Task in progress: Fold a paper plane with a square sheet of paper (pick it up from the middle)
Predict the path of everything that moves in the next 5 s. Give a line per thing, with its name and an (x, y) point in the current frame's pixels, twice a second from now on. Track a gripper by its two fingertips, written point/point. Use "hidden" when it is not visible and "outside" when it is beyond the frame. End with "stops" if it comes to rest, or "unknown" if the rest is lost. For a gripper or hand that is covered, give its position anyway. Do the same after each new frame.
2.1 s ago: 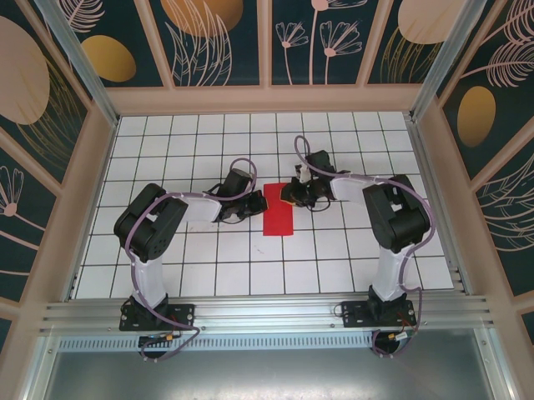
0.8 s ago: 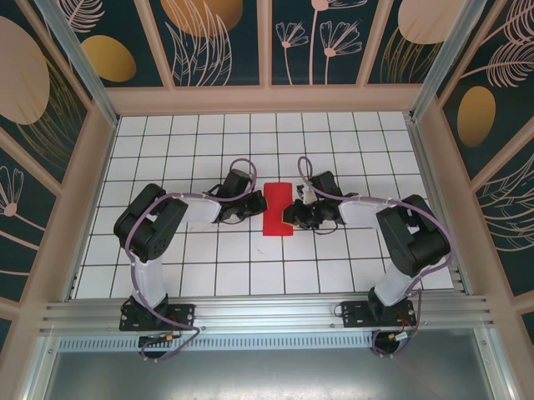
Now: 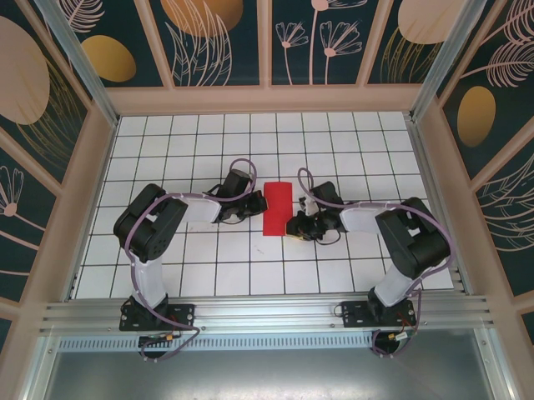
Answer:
robot's left gripper: (265, 207)/(265, 207) (253, 207)/(259, 205) (245, 211)/(256, 206) (255, 213)/(264, 207) (262, 210)/(269, 205) (268, 205)/(271, 202) (269, 206)/(269, 206) (267, 211)/(267, 211) (267, 210)/(267, 210) (266, 211)/(266, 211) (250, 204)/(260, 200)
robot's right gripper: (286, 233)/(290, 234) (296, 201)/(305, 203) (289, 203)/(297, 206) (284, 201)/(292, 204) (286, 205)/(293, 208) (286, 210)/(295, 212) (274, 229)/(286, 224) (261, 239)/(274, 230) (261, 239)/(273, 231) (269, 232)/(269, 232) (266, 227)/(267, 227)

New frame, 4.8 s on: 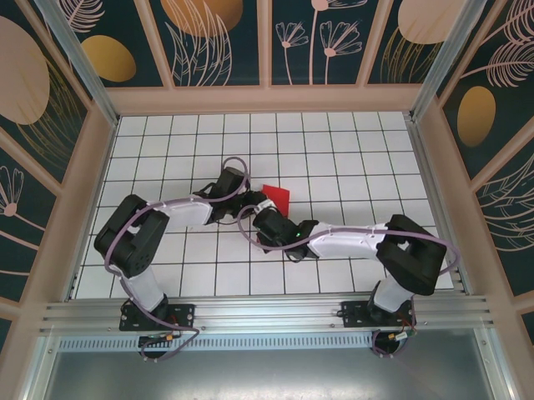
robot's left gripper: (258, 208)/(267, 204) (245, 219)/(247, 218) (256, 226)/(256, 226) (257, 226)/(257, 226) (257, 226)/(257, 226) (261, 231)/(261, 231) stops
robot's right gripper: (267, 230)/(268, 230) (270, 229)/(270, 229) (273, 231)/(273, 231) (271, 230)/(272, 230) (272, 229)/(272, 229) (272, 229)/(272, 229) (275, 228)/(275, 228) (284, 227)/(284, 227) (286, 223)/(286, 223) stops

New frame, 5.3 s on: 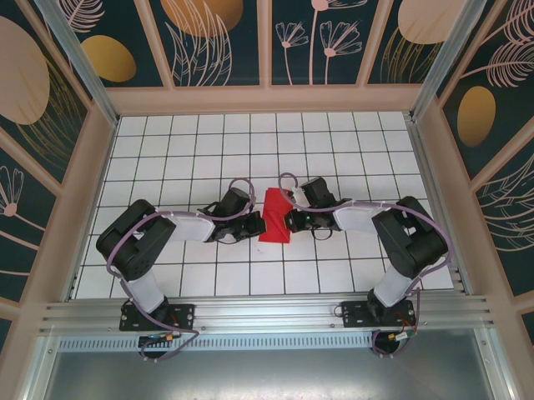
robot's left gripper: (264, 229)/(264, 229) (264, 229)/(264, 229) (264, 229)/(264, 229) (264, 229)/(264, 229) (264, 229)/(264, 229) (261, 228)/(262, 228) (269, 213)/(271, 212) (273, 216)/(276, 214) stops

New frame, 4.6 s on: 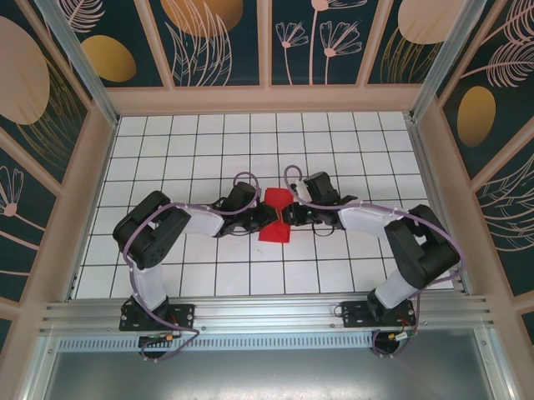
robot's right gripper: (284, 216)/(290, 215) (277, 228)/(278, 227) (280, 232)/(281, 232) (284, 232)/(285, 232) (284, 234)/(286, 234) (279, 238)/(281, 238) (281, 240)/(284, 240) (292, 244)/(295, 245) (279, 234)/(281, 234) (283, 237)/(285, 237) (284, 237)/(285, 237)

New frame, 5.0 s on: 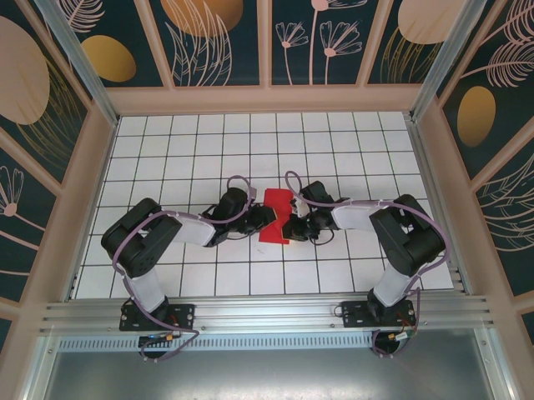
robot's left gripper: (273, 219)/(276, 217) (280, 221)/(283, 219) (277, 220)/(280, 218) (275, 218)/(279, 216) (267, 211)/(271, 209) (256, 204)/(261, 201) (276, 211)/(278, 210) (276, 217)/(278, 216) (276, 216)/(277, 216) (274, 217)/(277, 215) (272, 210)/(275, 208)
robot's right gripper: (284, 237)/(285, 237) (284, 237)/(285, 237) (284, 237)/(285, 237) (284, 237)/(284, 237) (284, 236)/(284, 236) (284, 236)/(284, 236) (284, 236)/(284, 236) (278, 229)/(279, 230) (281, 236)/(283, 236) (291, 242)/(294, 242) (287, 219)/(296, 222)

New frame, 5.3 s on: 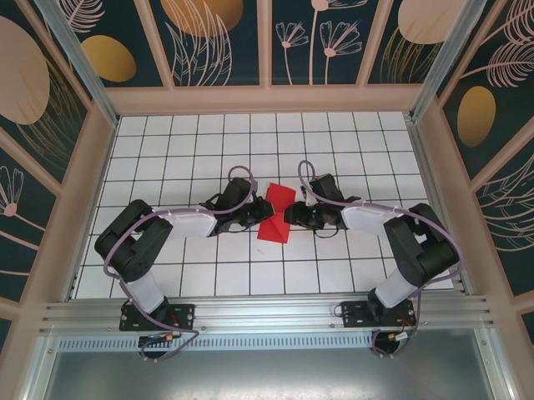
red folded paper: (277, 214) (276, 215) (275, 215) (274, 215) (285, 201) (299, 201) (291, 208) (288, 209) (286, 209) (283, 213) (279, 218)
robot's left gripper: (270, 213)/(272, 211) (269, 219)/(271, 218) (269, 220)/(271, 219) (269, 220)/(271, 219) (261, 206)/(264, 205) (223, 200)/(226, 199) (201, 205)/(204, 203) (243, 209)/(249, 206) (271, 207)/(275, 205) (270, 210)/(274, 208) (267, 213)/(271, 211)
robot's right gripper: (285, 219)/(295, 221) (284, 217)/(294, 220) (282, 216)/(290, 219) (282, 221)/(286, 223) (288, 214)/(288, 214) (310, 203)/(310, 203) (273, 223)/(283, 219) (295, 199)/(306, 201) (293, 204)/(302, 207) (295, 209)/(296, 210) (284, 219)/(290, 222)

